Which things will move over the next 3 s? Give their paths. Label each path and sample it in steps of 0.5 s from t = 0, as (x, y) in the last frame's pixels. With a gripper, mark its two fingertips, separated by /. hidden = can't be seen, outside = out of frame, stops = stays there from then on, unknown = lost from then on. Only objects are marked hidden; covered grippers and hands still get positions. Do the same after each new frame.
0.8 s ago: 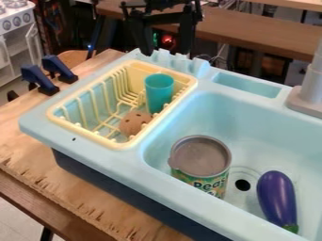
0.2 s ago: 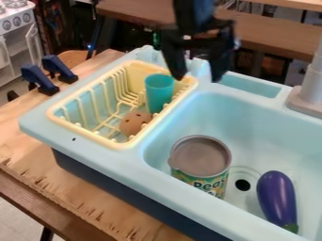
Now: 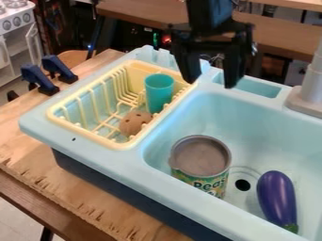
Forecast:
peas and carrots can: (200, 172) (200, 172) (200, 172) (202, 170) (214, 159) (225, 147) (225, 147)
black robot gripper: (191, 83)/(229, 88) (180, 112)/(219, 123) (187, 141)/(227, 152) (199, 161)/(240, 173) (215, 150)/(253, 163) (227, 137)/(263, 149) (224, 137)/(259, 149)

